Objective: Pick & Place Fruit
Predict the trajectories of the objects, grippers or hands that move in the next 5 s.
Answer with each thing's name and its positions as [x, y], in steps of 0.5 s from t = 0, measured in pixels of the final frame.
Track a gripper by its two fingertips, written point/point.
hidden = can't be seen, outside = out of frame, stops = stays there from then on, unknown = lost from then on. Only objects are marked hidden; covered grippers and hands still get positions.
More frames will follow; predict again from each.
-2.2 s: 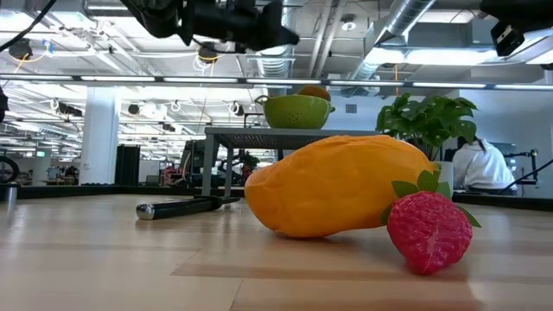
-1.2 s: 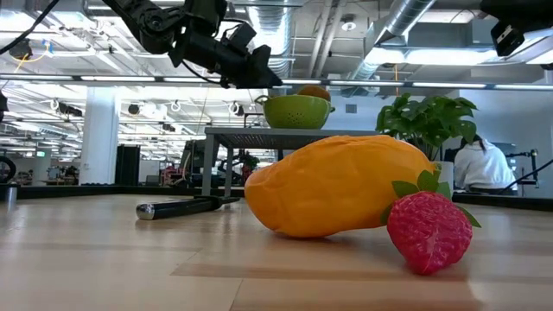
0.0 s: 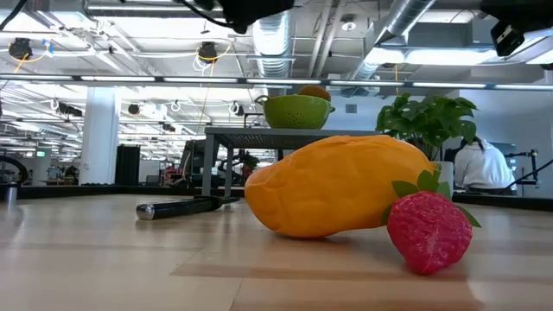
orange papaya: [340, 187] [340, 187] [340, 187] [344, 186] [349, 185] [353, 185] [320, 109] [288, 32] [278, 17] [283, 42] [288, 67]
robot's left gripper: [293, 2]/outside [235, 73]/[185, 60] [252, 129]/[177, 142] [286, 168]/[215, 195] [344, 199]/[287, 231] [365, 171]/[337, 184] [363, 160]/[356, 169] [322, 13]/[327, 4] [276, 13]/[285, 7] [285, 31]/[295, 27] [284, 58]/[294, 54]

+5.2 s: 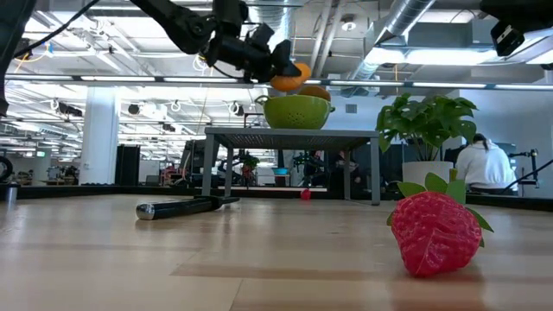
orange papaya: [290, 77] [290, 86] [285, 95] stops
robot's left gripper: [289, 76]/[299, 71] [290, 89]/[301, 85] [286, 98]/[296, 96] [283, 97]/[298, 94] [272, 32]/[286, 22] [232, 37]/[241, 23] [217, 47]/[222, 29] [216, 55]/[221, 37] [218, 49]/[221, 29] [220, 42]/[219, 19] [219, 39]/[216, 12]
robot's right gripper: [484, 6]/[483, 6] [484, 6]/[483, 6] [484, 6]/[483, 6] [484, 6]/[483, 6] [484, 6]/[483, 6] [484, 5]/[483, 6] outside outside [348, 41]/[344, 47] [408, 77]/[371, 91] [522, 198]/[419, 190]

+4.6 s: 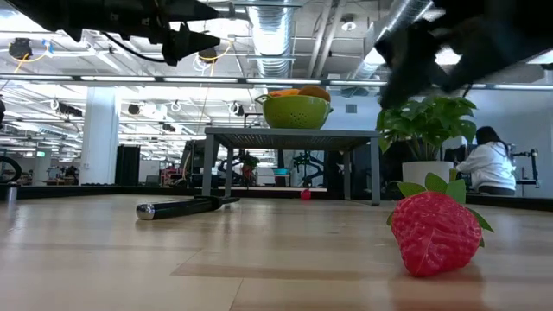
small dark fruit: hidden hidden [491, 237] [499, 235] [349, 45] [304, 24] [295, 72] hidden hidden hidden hidden
robot's left gripper: [220, 41]/[218, 17] [219, 37]/[215, 9] [218, 34]/[213, 4] [218, 34]/[213, 4] [219, 34]/[215, 5] [218, 34]/[218, 6] [218, 34]/[219, 8] [217, 33]/[219, 9] [217, 34]/[219, 9] [217, 33]/[219, 8] [217, 32]/[218, 4]
robot's right gripper: [434, 86]/[382, 103] [544, 244]/[428, 221] [502, 274]/[436, 254] [514, 265]/[463, 253] [355, 55]/[342, 61] [294, 24]/[295, 27] [284, 76]/[286, 77] [282, 85]/[286, 86] [284, 61]/[289, 64] outside/[297, 8] outside

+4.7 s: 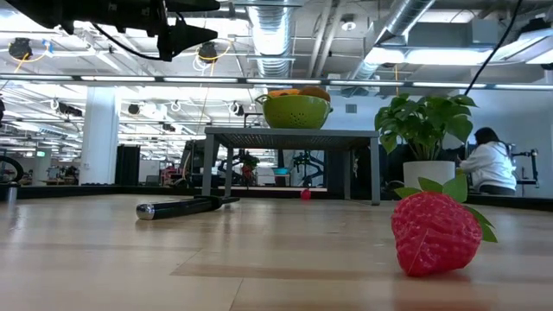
robot's left gripper: [217, 33]/[219, 7] [217, 27]/outside [215, 16]/outside [215, 17]/outside [215, 18]/outside stops
robot's right gripper: outside outside [474, 74]/[351, 103] [463, 214]/[359, 198] [458, 250]/[379, 229] [457, 260]/[420, 249] [444, 257]/[437, 255] [516, 186]/[499, 182] outside outside outside

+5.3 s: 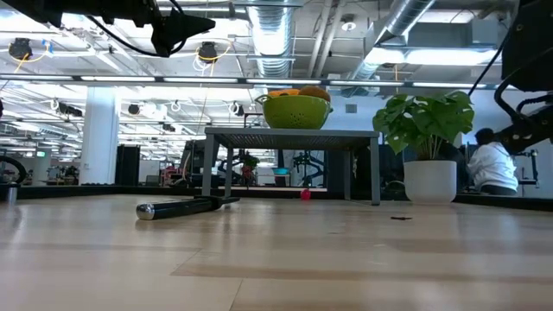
red strawberry with green leaves: hidden hidden hidden [355, 67] [331, 76] [307, 84] [293, 90] hidden hidden hidden hidden
robot's left gripper: [214, 22]/outside [214, 22]/outside [214, 22]/outside [214, 22]/outside [215, 23]/outside [214, 36]/[218, 10] [214, 34]/[219, 10] [214, 34]/[220, 15] [212, 42]/[221, 26] stops
robot's right gripper: outside outside outside/[542, 184] [328, 51]/[321, 66] [290, 50]/[292, 57] [285, 76]/[289, 80] [284, 81]/[290, 87] [301, 49]/[304, 55] [353, 91]/[354, 91] [371, 143]/[371, 143] [358, 152]/[358, 152]

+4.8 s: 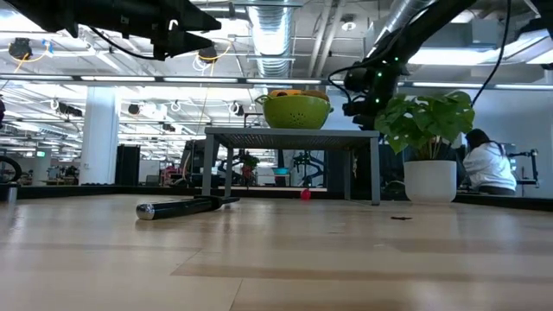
orange papaya: [284, 98] [284, 98] [284, 98] [273, 94] [260, 89] [247, 84] [234, 78] [225, 72] stops
green colander: [296, 111] [296, 111] [295, 111] [277, 107] [253, 101] [230, 95] [208, 88] [196, 82] stops
brown kiwi: [314, 100] [314, 100] [313, 100] [295, 95] [269, 87] [243, 79] [219, 71] [204, 64] [200, 62] stops
gray metal rack: [291, 164] [291, 164] [290, 164] [269, 162] [248, 159] [227, 155] [211, 151] [205, 147] stops
robot's left gripper: [212, 43]/[221, 27] [212, 43]/[221, 27] [212, 43]/[221, 27] [212, 43]/[221, 27] [212, 43]/[221, 27] [212, 43]/[221, 27] [212, 43]/[221, 27] [212, 43]/[221, 27] [197, 18]/[205, 1] [184, 19]/[191, 6] [183, 19]/[190, 7]
robot's right gripper: [367, 154]/[367, 154] [354, 148]/[354, 148] [346, 150]/[346, 150] [338, 150]/[338, 150] [328, 148]/[328, 148] [312, 142]/[312, 142] [301, 134]/[301, 134] [295, 126]/[295, 126] [305, 117]/[305, 117] [315, 172]/[316, 172] [300, 170]/[302, 173]

